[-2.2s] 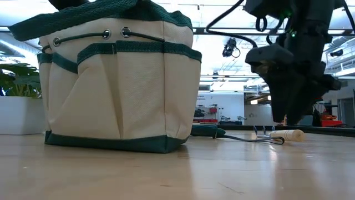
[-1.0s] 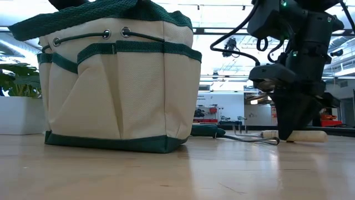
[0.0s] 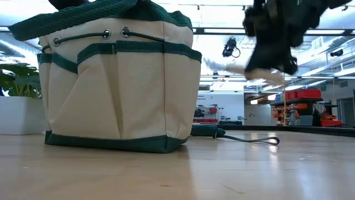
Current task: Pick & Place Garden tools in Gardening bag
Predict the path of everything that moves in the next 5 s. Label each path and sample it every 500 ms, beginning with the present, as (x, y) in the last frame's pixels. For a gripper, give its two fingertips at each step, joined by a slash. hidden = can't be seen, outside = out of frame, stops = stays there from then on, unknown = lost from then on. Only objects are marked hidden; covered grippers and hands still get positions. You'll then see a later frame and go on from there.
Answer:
wooden-handled hand rake: (250, 72) hidden hidden hidden hidden hidden hidden hidden hidden (11, 47) (8, 85)
robot's right gripper: (244, 74)/(245, 77) outside outside outside outside outside outside/(123, 0) (111, 14)/(113, 20) (104, 11)/(109, 25) (106, 17)/(111, 29) (122, 1)/(124, 8)

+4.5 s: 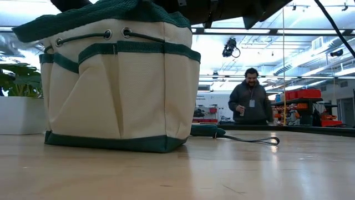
wooden-handled hand rake: (11, 47) (8, 85) (5, 123) (4, 131) (4, 131) (4, 131) (6, 131) stops
plant in white pot: (19, 101) (19, 101) (19, 101) (19, 101) (19, 101) (20, 102) (23, 103) (27, 103) (29, 103) (29, 106) (35, 107)
robot's left gripper: outside outside outside (21, 32)/(17, 30) outside outside outside outside outside outside outside
robot's right gripper: (106, 17)/(111, 29) (122, 1)/(124, 8) (158, 7)/(160, 12) outside outside outside outside outside stops

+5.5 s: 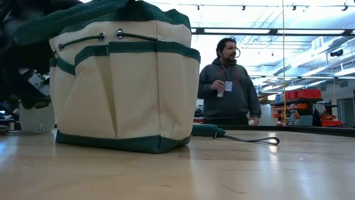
wooden-handled hand rake: (12, 130) (11, 130) (10, 116) (10, 91) (11, 53) hidden hidden hidden hidden hidden (177, 29)
robot's left gripper: outside outside outside outside outside (76, 13)/(73, 9) (114, 14)/(114, 10) (117, 29)/(117, 25) (120, 27)/(120, 19) (120, 30)/(120, 19) (129, 36)/(129, 25)

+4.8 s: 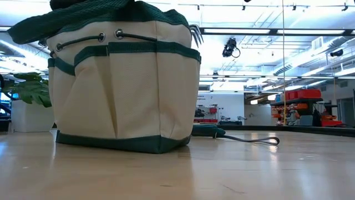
wooden-handled hand rake: (177, 29) (178, 28) (178, 23) (176, 19) (174, 15) (175, 28) (176, 34) stops
robot's left gripper: (127, 29)/(126, 17) (139, 60)/(138, 52) (140, 50)/(139, 46) (134, 18)/(134, 15) (141, 17)/(144, 14) (146, 22)/(151, 18) outside outside stops
robot's right gripper: outside outside outside outside outside outside (234, 37)/(234, 39) (226, 92)/(228, 93) (216, 108)/(220, 111) (209, 120)/(213, 123) (204, 131)/(208, 134)

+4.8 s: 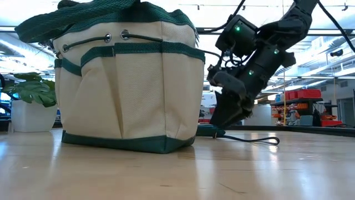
green-handled garden tool with wrist loop: (201, 131) (201, 131) (201, 131) (207, 114) (208, 83) (208, 48) (208, 14) (197, 4) (185, 11) (183, 15) (182, 16)
robot's right gripper: (207, 128)/(211, 130) (204, 135)/(208, 137) (209, 138)/(209, 138) (219, 115)/(219, 116) (222, 79)/(222, 80) (216, 17)/(216, 19) (212, 0)/(212, 2) (209, 0)/(209, 2) (198, 13)/(198, 15) outside/(177, 1) (203, 1)/(202, 9)

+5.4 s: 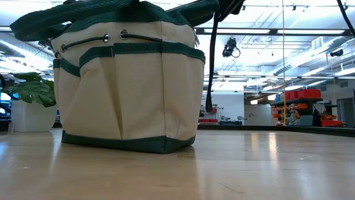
green-handled garden tool with wrist loop: (182, 16) (169, 16) (141, 7) (135, 17) (132, 29) stops
beige and green gardening bag: (125, 78) (121, 77) (111, 77) (105, 78) (98, 79) stops
robot's left gripper: outside outside outside outside outside outside outside (112, 4)/(114, 1) (95, 27)/(93, 20) (85, 48)/(80, 40) (85, 48)/(79, 41)
robot's right gripper: (218, 14)/(217, 19) (189, 12)/(189, 17) (161, 2)/(161, 8) (157, 14)/(158, 18) (152, 21)/(153, 25) (165, 17)/(165, 21) (182, 16)/(181, 19) outside/(225, 3) (255, 11)/(253, 14) (262, 31)/(260, 34) (270, 52)/(267, 55)

